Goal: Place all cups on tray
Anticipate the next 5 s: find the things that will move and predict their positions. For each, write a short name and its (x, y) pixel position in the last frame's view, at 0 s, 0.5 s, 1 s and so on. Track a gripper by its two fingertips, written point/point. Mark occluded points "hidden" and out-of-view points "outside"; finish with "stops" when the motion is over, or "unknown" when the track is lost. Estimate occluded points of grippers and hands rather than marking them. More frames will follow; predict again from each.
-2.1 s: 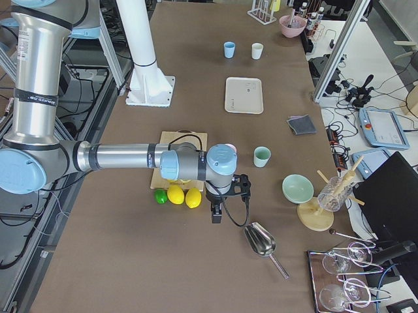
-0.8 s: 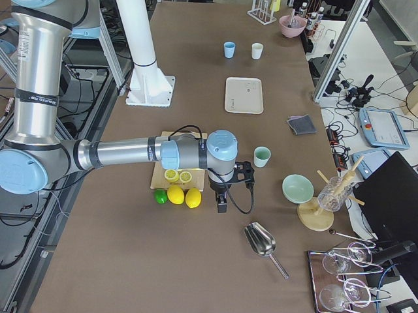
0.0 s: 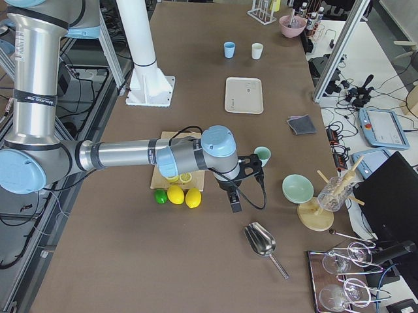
cream white cup: (257, 51) (257, 51) (257, 51) (258, 51) (258, 51) (258, 52) (256, 62) (254, 73) (253, 78) stops
robot's left gripper: outside outside/(254, 4) (258, 22)/(255, 27) (258, 36)/(256, 41) (257, 43)/(255, 45) (258, 45)/(258, 46) (256, 57)/(256, 57) (253, 71)/(253, 71) (253, 72)/(253, 73) (253, 69)/(253, 73) (259, 48)/(257, 55)
robot's right gripper: (232, 185)/(237, 208) (246, 170)/(246, 192) (253, 153)/(251, 172) (254, 145)/(252, 163) (254, 145)/(252, 162) (254, 145)/(251, 162) (253, 145)/(251, 162) (254, 145)/(251, 162) (254, 145)/(251, 162) (253, 143)/(251, 160) (242, 144)/(239, 160)

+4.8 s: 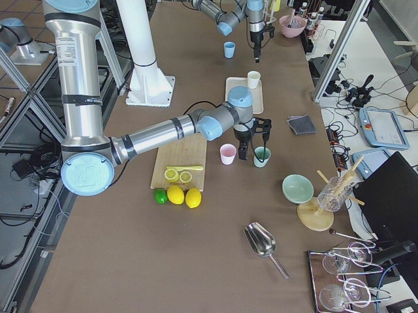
pink cup: (228, 154) (228, 154) (228, 153) (229, 153) (232, 134) (235, 115) (238, 99) stops
robot's left gripper: (258, 54)/(257, 61) (260, 44)/(257, 51) (260, 43)/(257, 50) (260, 44)/(257, 50) (260, 44)/(257, 50) (259, 44)/(257, 50) (259, 44)/(257, 50) (259, 43)/(256, 50) (253, 36)/(250, 43) (238, 28)/(234, 34) (237, 30)/(233, 37)
robot's right gripper: (247, 142)/(245, 159) (234, 148)/(232, 163) (229, 154)/(228, 165) (230, 154)/(230, 154) (239, 131)/(239, 132) (240, 103)/(240, 103) (236, 99)/(236, 100) (240, 91)/(237, 100) (255, 94)/(250, 106) (263, 123)/(262, 137) (262, 138)/(262, 154)

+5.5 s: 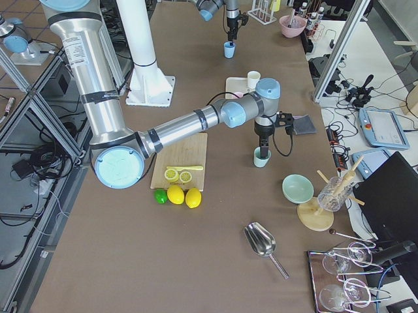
blue cup: (229, 50) (232, 54) (234, 58) (236, 62) (236, 69) (236, 75) (236, 79) (236, 79) hidden hidden hidden
green cup: (262, 156) (262, 156) (262, 156) (262, 156) (262, 156) (262, 156) (262, 157) (261, 157) (261, 147) (261, 129) (260, 111)
robot's left gripper: (234, 37)/(230, 43) (231, 44)/(229, 45) (235, 47)/(235, 47) (237, 57)/(237, 57) (237, 71)/(237, 71) (238, 72)/(238, 73) (252, 47)/(249, 53) (259, 34)/(255, 40) stops
robot's right gripper: (262, 141)/(263, 157) (264, 149)/(266, 165) (266, 156)/(267, 173) (266, 160)/(268, 177) (266, 160)/(267, 176) (266, 159)/(268, 175) (266, 153)/(266, 168) (261, 157)/(261, 169) (262, 160)/(262, 161) (268, 133)/(268, 134) (260, 109)/(260, 109)

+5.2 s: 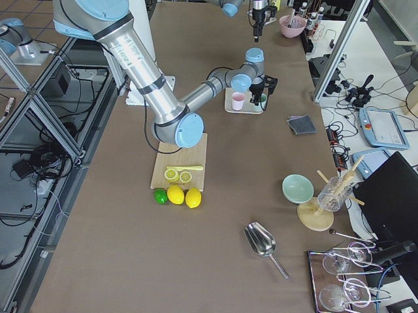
robot's left gripper: (259, 34)/(256, 40) (259, 34)/(256, 40) (260, 34)/(256, 40) (264, 21)/(260, 27) outside/(259, 5) outside outside outside stops
robot's right gripper: (257, 105)/(257, 105) (252, 104)/(252, 104) (262, 102)/(259, 110) (271, 130)/(270, 144) (267, 172)/(271, 192) (233, 193)/(235, 216) (213, 199)/(211, 223) (216, 206)/(215, 229) stops

